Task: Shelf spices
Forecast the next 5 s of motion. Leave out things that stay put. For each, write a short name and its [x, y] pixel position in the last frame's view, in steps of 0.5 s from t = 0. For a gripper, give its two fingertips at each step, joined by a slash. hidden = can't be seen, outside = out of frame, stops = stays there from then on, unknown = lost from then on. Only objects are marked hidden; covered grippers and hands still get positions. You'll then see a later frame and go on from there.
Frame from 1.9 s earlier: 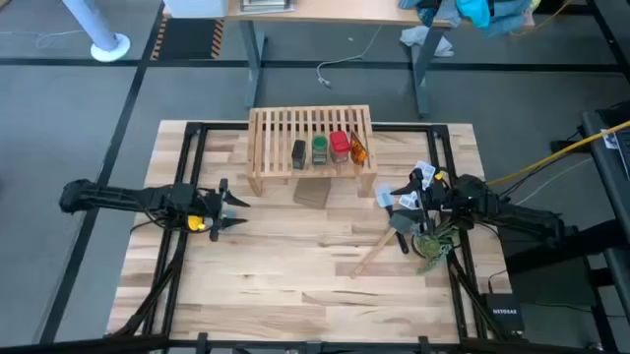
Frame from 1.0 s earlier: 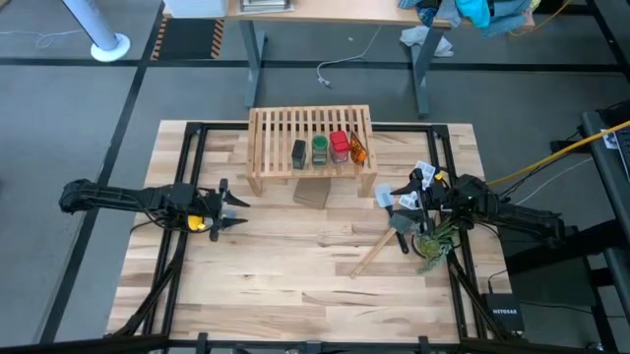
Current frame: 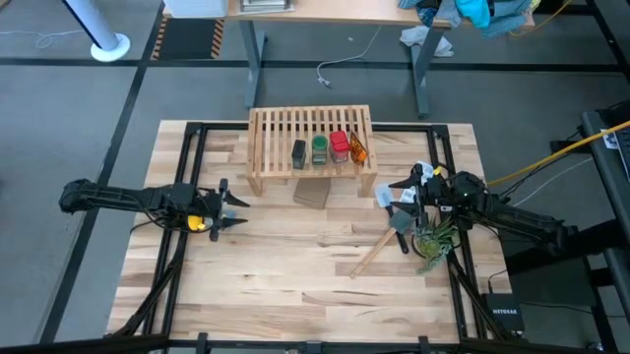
robot's left gripper: [250, 207]/[248, 221] [250, 207]/[248, 221] [250, 207]/[248, 221] [250, 207]/[248, 221] [250, 210]/[247, 224] [250, 208]/[248, 221] [245, 195]/[243, 211] [254, 184]/[256, 196] [280, 172]/[286, 186] [285, 168]/[293, 180] [286, 170]/[294, 182]

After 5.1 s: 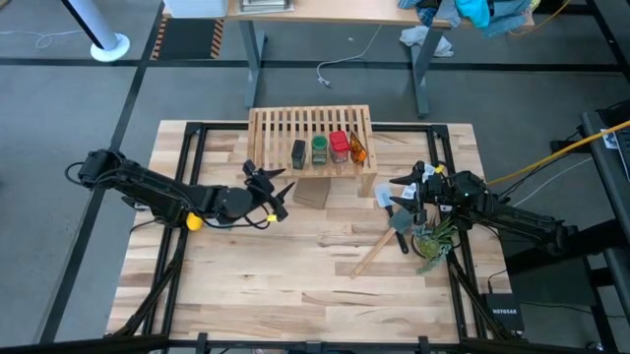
black spice tin: [298, 154] [298, 154] [298, 154] [298, 154] [298, 154] [298, 154] [297, 153] [296, 151] [295, 150] [297, 152] [290, 166]
robot's left gripper: [286, 170]/[294, 182] [285, 168]/[294, 179] [285, 167]/[295, 177] [281, 160]/[296, 175] [286, 159]/[302, 173] [289, 154]/[305, 167] [287, 149]/[304, 160] [287, 147]/[300, 155] [292, 150]/[298, 154] [297, 153]/[302, 157] [289, 155]/[294, 160]

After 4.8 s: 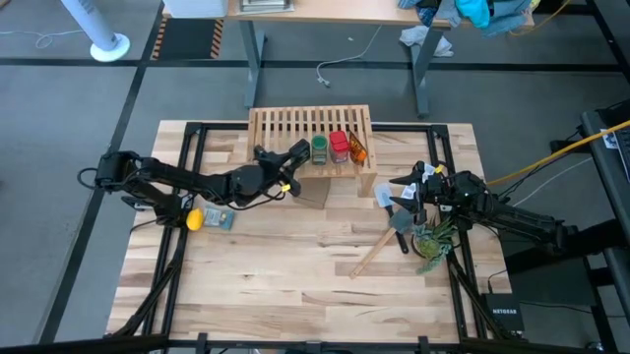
black spice tin: [299, 153] [276, 185] [270, 217] [276, 227] [280, 214] stops
robot's left gripper: [297, 154]/[302, 158] [272, 175]/[276, 180] [266, 223]/[270, 229] [275, 230]/[279, 235] [276, 214]/[281, 219] [281, 216]/[288, 223] [280, 212]/[287, 220] [276, 199]/[284, 208] [281, 218]/[286, 227] [284, 235]/[285, 235] [288, 229]/[288, 229]

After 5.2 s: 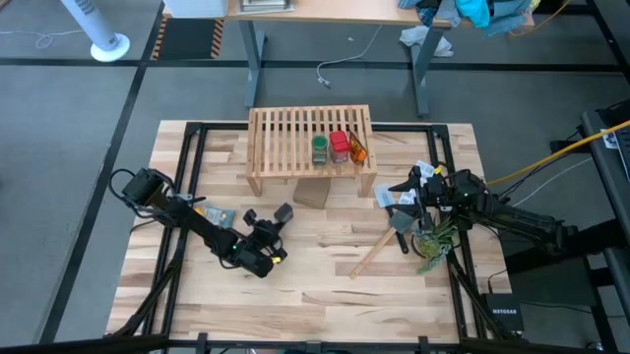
robot's left gripper: [285, 223]/[285, 223] [277, 216]/[277, 216] [301, 241]/[301, 241] [313, 232]/[313, 232] [322, 230]/[322, 231] [326, 207]/[329, 220] [321, 179]/[328, 197] [288, 170]/[294, 188] [297, 152]/[305, 168] [299, 144]/[307, 159] [298, 146]/[305, 160]

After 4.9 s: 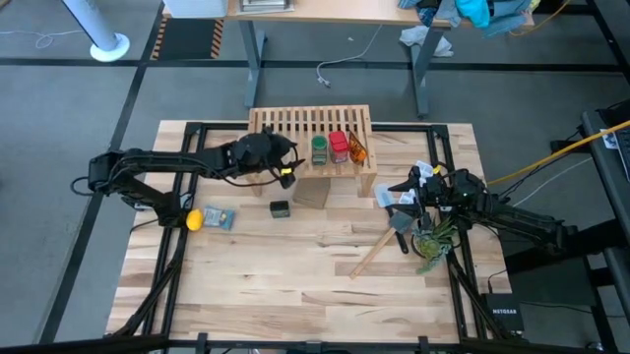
green-lidded spice jar: [319, 150] [319, 150] [319, 150] [319, 150] [319, 150] [319, 150] [319, 150] [319, 149] [319, 148] [317, 148] [301, 157]
robot's left gripper: [297, 145]/[304, 160] [298, 143]/[306, 160] [298, 139]/[308, 163] [298, 137]/[308, 161] [308, 139]/[316, 163] [313, 139]/[320, 163] [314, 139]/[321, 161] [316, 145]/[319, 157] [315, 145]/[319, 157] [315, 145]/[318, 156] [304, 148]/[309, 160]

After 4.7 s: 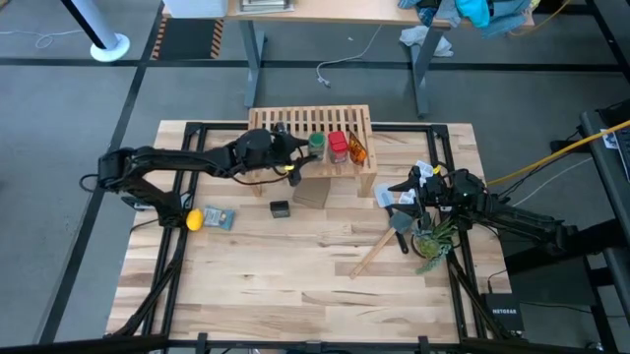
green-lidded spice jar: [316, 148] [292, 164] [268, 180] [250, 200] [255, 209] [258, 216] stops
robot's left gripper: [312, 144]/[316, 156] [294, 153]/[299, 165] [261, 173]/[269, 184] [247, 197]/[254, 207] [252, 209]/[259, 217] [255, 216]/[262, 225] [252, 214]/[264, 227] [249, 212]/[262, 229] [245, 205]/[259, 224] stops
robot's right gripper: [391, 205]/[388, 190] [391, 205]/[388, 190] [391, 205]/[388, 190] [391, 205]/[388, 190] [391, 205]/[388, 190] [391, 205]/[388, 190] [391, 205]/[388, 190] [391, 205]/[388, 190] [391, 205]/[388, 190] [391, 203]/[389, 188] [403, 188]/[402, 171]

